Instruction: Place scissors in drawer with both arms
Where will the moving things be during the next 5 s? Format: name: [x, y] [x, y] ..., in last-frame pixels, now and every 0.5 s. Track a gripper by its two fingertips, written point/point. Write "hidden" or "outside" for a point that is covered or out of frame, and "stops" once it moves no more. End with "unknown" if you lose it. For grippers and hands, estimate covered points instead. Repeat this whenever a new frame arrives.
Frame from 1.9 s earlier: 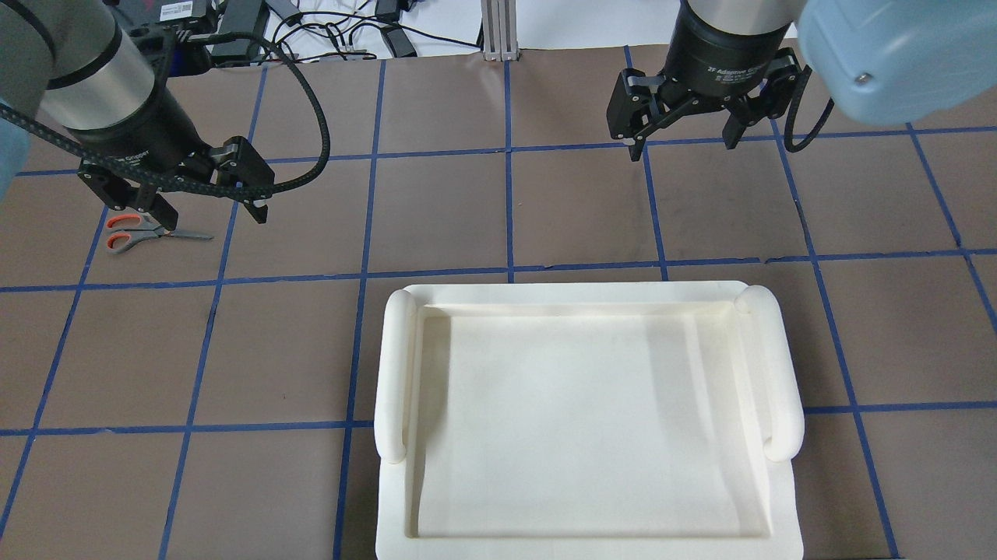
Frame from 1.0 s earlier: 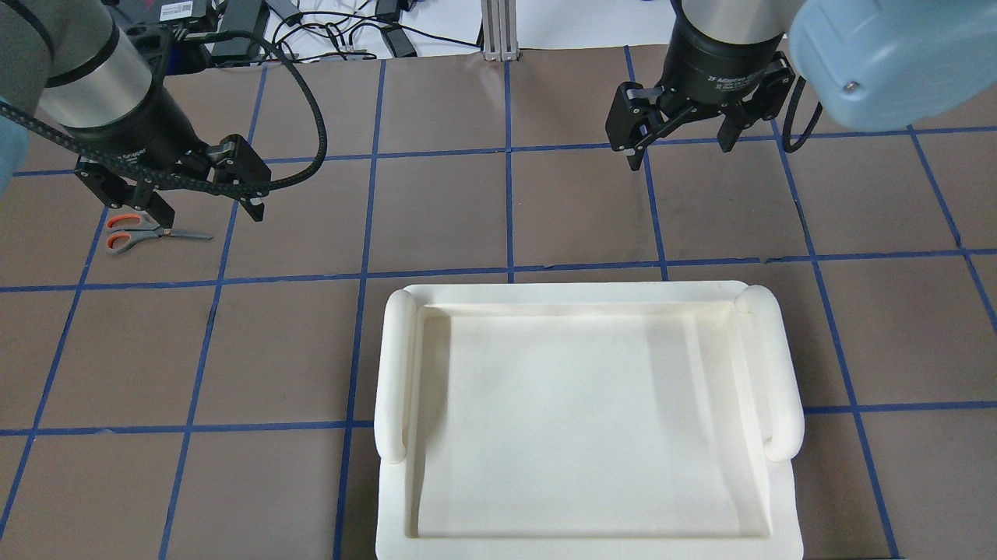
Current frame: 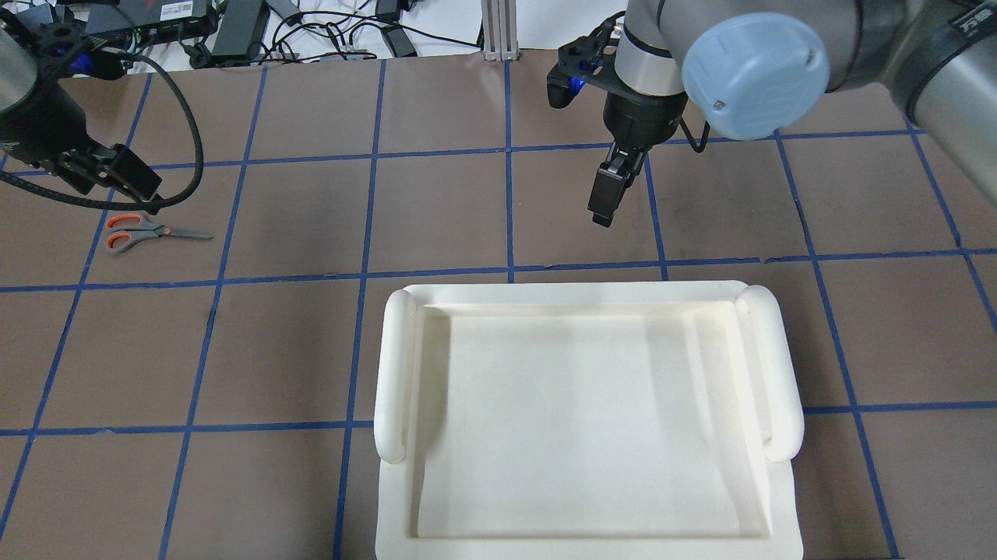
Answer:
orange-handled scissors: [151, 233] [151, 233] [151, 233] [151, 233] [151, 233] [151, 233] [151, 233] [151, 233] [151, 233] [150, 223] [157, 212]
robot's left gripper: [93, 191]/[158, 208] [93, 190]/[134, 223] [95, 192]/[117, 233] [120, 186]/[129, 231] [140, 201]/[137, 246] [151, 203]/[143, 246] [158, 208]/[150, 250] [160, 208]/[151, 248] [160, 216]/[154, 241] [157, 217]/[153, 234] [169, 205]/[163, 222]
robot's right gripper: [603, 218]/[633, 171] [599, 248]/[610, 199] [595, 273]/[601, 223] [597, 287]/[600, 239] [590, 289]/[583, 243] [582, 297]/[574, 252] [571, 306]/[563, 262] [566, 310]/[558, 266] [564, 311]/[556, 268] [562, 315]/[554, 272] [556, 306]/[548, 262]

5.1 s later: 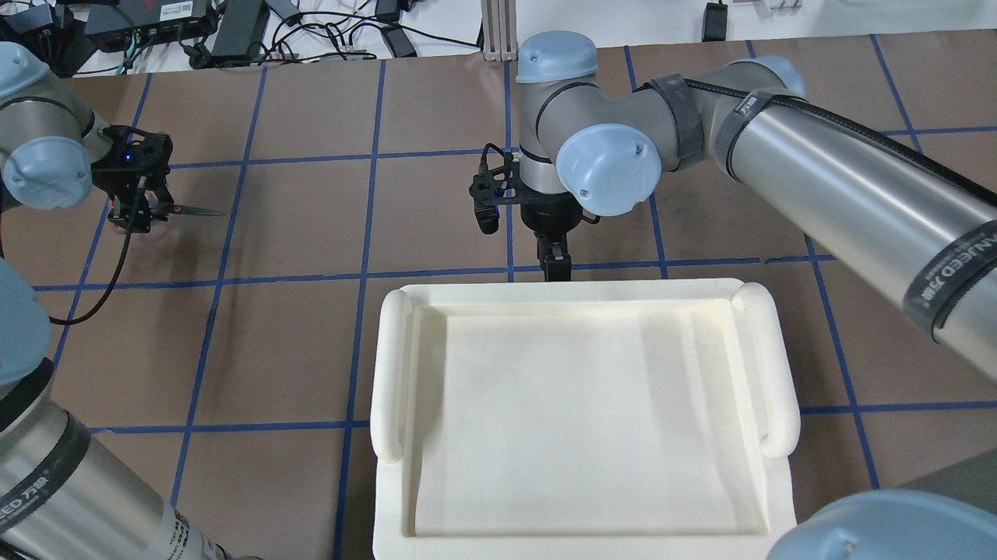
orange-handled scissors: [159, 210] [169, 203] [184, 197] [210, 194] [238, 194] [259, 194] [279, 193] [292, 192] [302, 192] [314, 191] [319, 192]
wooden drawer with white handle: hidden [555, 347] [556, 340] [557, 312] [559, 292] [558, 280] [557, 268] [556, 263] stops
robot's left gripper: [171, 204]/[166, 221] [182, 197]/[176, 214] [202, 191]/[197, 209] [228, 188]/[225, 207] [250, 192]/[248, 210] [258, 193]/[256, 211] [286, 188]/[283, 207] [303, 186]/[299, 206] [314, 185]/[310, 205] [325, 185]/[320, 206] [327, 186]/[322, 206]
robot's right gripper: [555, 304]/[547, 260] [552, 291]/[543, 246] [554, 276]/[546, 230] [555, 249]/[547, 205] [556, 229]/[550, 186] [554, 216]/[546, 173] [552, 208]/[544, 165] [551, 206]/[542, 164] [550, 204]/[542, 161] [549, 191]/[542, 146] [550, 185]/[543, 138]

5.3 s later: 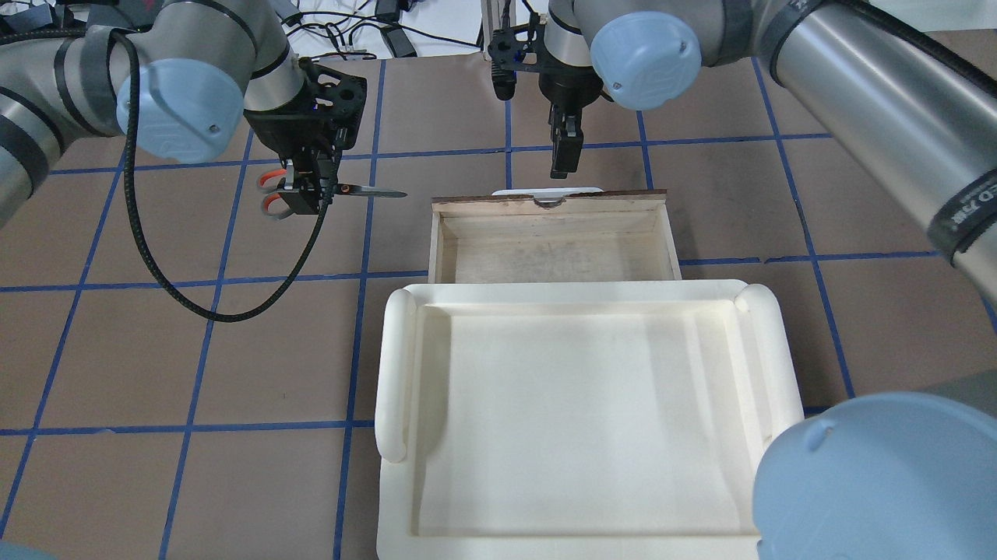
orange-handled scissors: [322, 193] [375, 205] [426, 217] [458, 228] [489, 240] [519, 251] [517, 256] stops
robot's left gripper: [331, 186]/[326, 206] [372, 191]/[367, 212] [437, 211]/[435, 233] [494, 223]/[492, 246] [516, 233]/[514, 255] [521, 242]/[518, 266] [514, 207]/[515, 267] [451, 162]/[485, 215] [313, 145]/[375, 170] [233, 166]/[304, 169] [208, 191]/[284, 186]
robot's right gripper: [557, 177]/[554, 128] [591, 166]/[606, 114] [640, 169]/[668, 116] [668, 158]/[710, 107] [658, 148]/[720, 113] [654, 140]/[725, 116] [656, 131]/[731, 113] [655, 131]/[730, 114] [653, 128]/[730, 122] stops

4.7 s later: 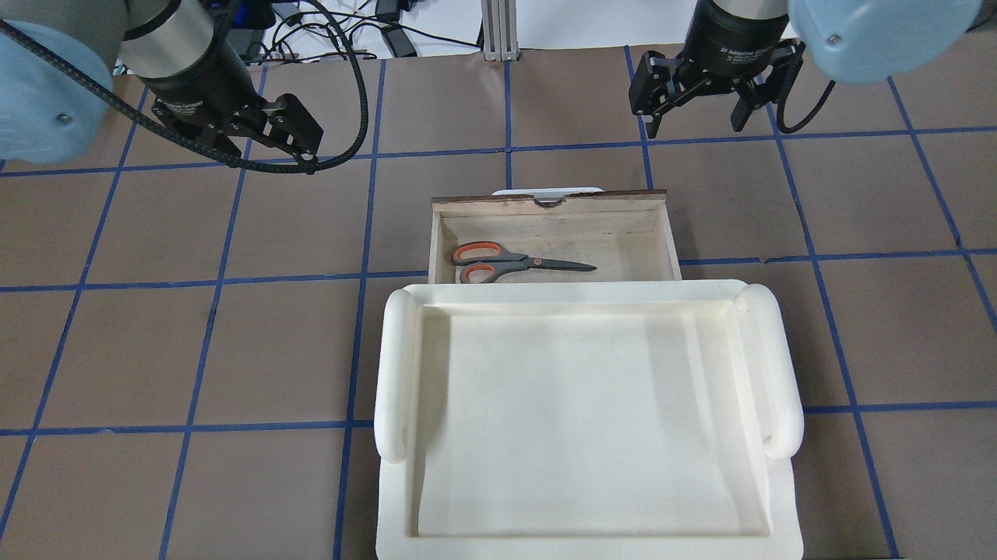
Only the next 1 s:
robot's left gripper: [218, 174]/[292, 172] [209, 197]/[284, 191] [209, 201]/[284, 196]

